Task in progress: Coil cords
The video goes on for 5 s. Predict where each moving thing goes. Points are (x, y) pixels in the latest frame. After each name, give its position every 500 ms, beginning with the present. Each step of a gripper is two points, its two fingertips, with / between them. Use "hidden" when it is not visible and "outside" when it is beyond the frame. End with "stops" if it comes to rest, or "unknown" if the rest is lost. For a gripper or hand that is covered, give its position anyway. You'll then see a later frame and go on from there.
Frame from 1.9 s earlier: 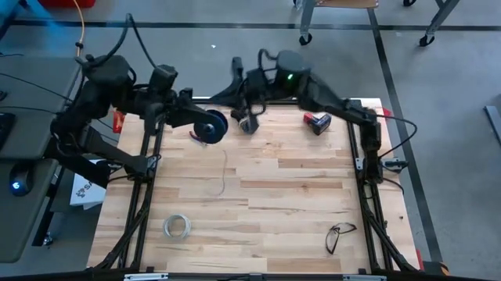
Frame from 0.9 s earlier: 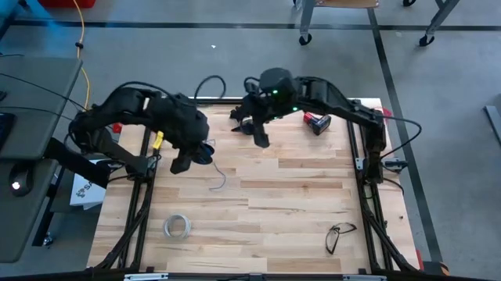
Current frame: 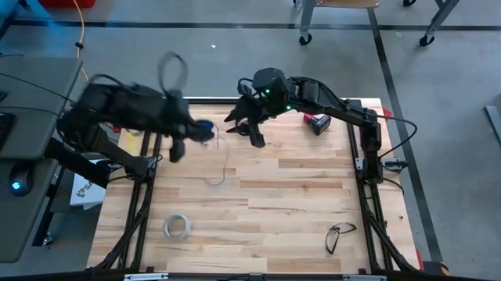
black spool of blue wire: (201, 130) (195, 97) (196, 89) (196, 94) (201, 98) (204, 92) (204, 89) (203, 87) (203, 85) (205, 87) (207, 87)
robot's left gripper: (208, 133)/(208, 133) (195, 95)/(195, 95) (192, 86)/(192, 86) (191, 89)/(191, 89) (194, 95)/(194, 95) (199, 90)/(199, 90) (199, 87)/(199, 87) (197, 82)/(197, 82) (197, 82)/(197, 82) (200, 83)/(200, 83) (202, 84)/(201, 84)
robot's right gripper: (226, 132)/(224, 123) (225, 132)/(223, 123) (222, 120)/(222, 111) (226, 125)/(224, 116) (229, 121)/(226, 112) (228, 126)/(225, 118) (228, 126)/(226, 120) (225, 132)/(223, 126) (238, 134)/(234, 124) (226, 127)/(224, 117) (226, 129)/(223, 119)

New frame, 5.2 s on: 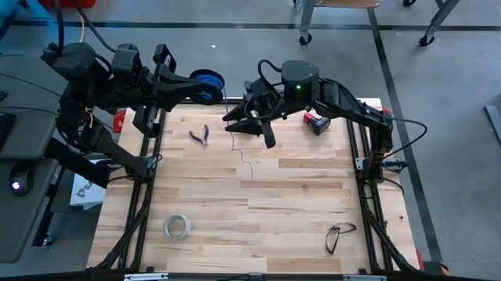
black spool of blue wire: (207, 87) (207, 80) (227, 97) (223, 112) (218, 127) (213, 137) (208, 118) (208, 116) (201, 114) (198, 106) (200, 98)
robot's left gripper: (202, 84)/(202, 84) (203, 77)/(203, 77) (221, 84)/(221, 84) (231, 98)/(231, 98) (225, 118)/(225, 118) (219, 132)/(219, 132) (214, 117)/(214, 117) (212, 113)/(212, 113) (207, 117)/(207, 117) (200, 105)/(200, 105) (205, 98)/(205, 98)
robot's right gripper: (226, 129)/(223, 120) (221, 127)/(221, 127) (198, 126)/(198, 125) (199, 121)/(199, 121) (204, 120)/(204, 120) (206, 117)/(206, 117) (211, 108)/(211, 108) (211, 93)/(211, 91) (214, 97)/(214, 90) (222, 108)/(222, 101) (223, 106)/(224, 100)

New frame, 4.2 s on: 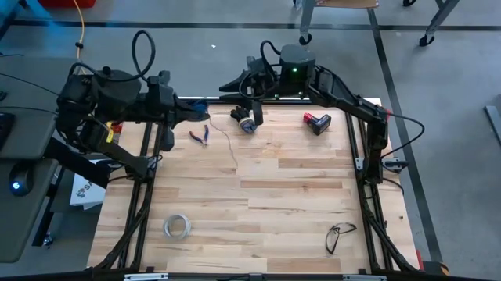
black spool of blue wire: (196, 110) (199, 103) (201, 95) (203, 88) (203, 88) (204, 88) (204, 87) (203, 87) (202, 88) (200, 89) (213, 87)
robot's left gripper: (202, 113)/(202, 113) (202, 101)/(202, 101) (205, 98)/(205, 98) (205, 93)/(205, 93) (206, 93)/(206, 93) (205, 92)/(205, 92) (206, 91)/(206, 91) (206, 91)/(206, 91) (205, 99)/(205, 99) (202, 98)/(202, 98) (199, 69)/(199, 70)
robot's right gripper: (219, 98)/(218, 91) (224, 111)/(223, 104) (223, 108)/(224, 101) (222, 110)/(223, 103) (220, 105)/(220, 98) (219, 106)/(219, 99) (218, 105)/(218, 98) (216, 111)/(216, 104) (218, 110)/(218, 110) (231, 101)/(231, 101) (233, 112)/(233, 112)

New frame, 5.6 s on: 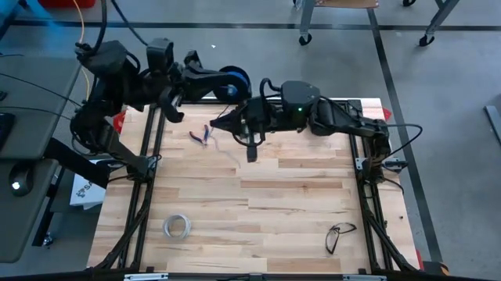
black spool of blue wire: (233, 85) (233, 108) (217, 130) (207, 116) (199, 89) (198, 88) (195, 85) (194, 81) (200, 80) (211, 85) (223, 90)
robot's left gripper: (227, 74)/(227, 74) (231, 92)/(231, 92) (222, 120)/(222, 120) (214, 119)/(214, 119) (205, 88)/(205, 88) (205, 93)/(205, 93) (200, 89)/(200, 89) (201, 83)/(201, 83) (201, 81)/(201, 81) (202, 80)/(202, 80) (218, 79)/(218, 79)
robot's right gripper: (213, 123)/(213, 123) (208, 110)/(208, 110) (209, 101)/(209, 101) (213, 98)/(213, 98) (216, 84)/(216, 84) (220, 86)/(221, 82) (226, 101)/(228, 89) (225, 102)/(227, 91) (225, 103)/(227, 94) (224, 100)/(224, 100) (213, 109)/(213, 109)

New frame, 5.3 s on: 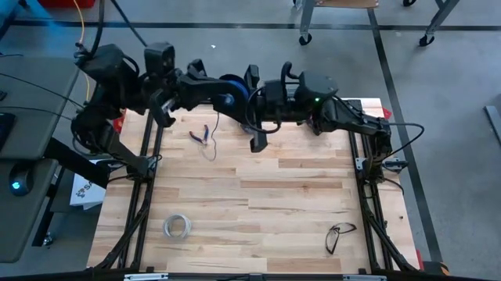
black spool of blue wire: (230, 93) (235, 108) (211, 134) (200, 141) (202, 101) (202, 84) (202, 73) (202, 73) (202, 71) (204, 70) (207, 70)
robot's left gripper: (225, 84)/(225, 84) (235, 97)/(235, 97) (217, 122)/(217, 122) (206, 136)/(206, 136) (204, 97)/(204, 97) (202, 72)/(202, 72) (202, 68)/(202, 68) (202, 68)/(202, 68) (202, 65)/(202, 65) (201, 62)/(201, 62) (206, 65)/(206, 65)
robot's right gripper: (214, 105)/(214, 105) (218, 102)/(218, 102) (213, 103)/(213, 103) (218, 91)/(218, 91) (247, 102)/(247, 102) (229, 128)/(232, 117) (204, 121)/(208, 110) (207, 133)/(209, 121) (205, 119)/(208, 107) (205, 113)/(208, 103) (204, 118)/(206, 108)

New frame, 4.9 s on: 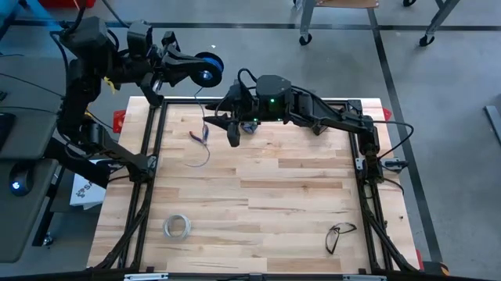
black spool of blue wire: (207, 69) (211, 72) (214, 74) (213, 70) (215, 75) (221, 99) (215, 118) (210, 127) (208, 100) (205, 73) (201, 60)
robot's left gripper: (204, 62)/(204, 62) (208, 67)/(208, 67) (212, 67)/(212, 67) (211, 64)/(211, 64) (211, 64)/(211, 64) (224, 90)/(224, 90) (216, 112)/(216, 112) (216, 124)/(216, 124) (213, 92)/(213, 92) (204, 62)/(204, 62) (201, 57)/(201, 57)
robot's right gripper: (203, 118)/(205, 109) (215, 114)/(217, 104) (212, 117)/(214, 107) (212, 120)/(213, 112) (211, 118)/(211, 117) (203, 115)/(203, 114) (208, 114)/(208, 114) (223, 100)/(223, 100) (233, 100)/(233, 100) (232, 101)/(232, 101) (232, 102)/(233, 93)

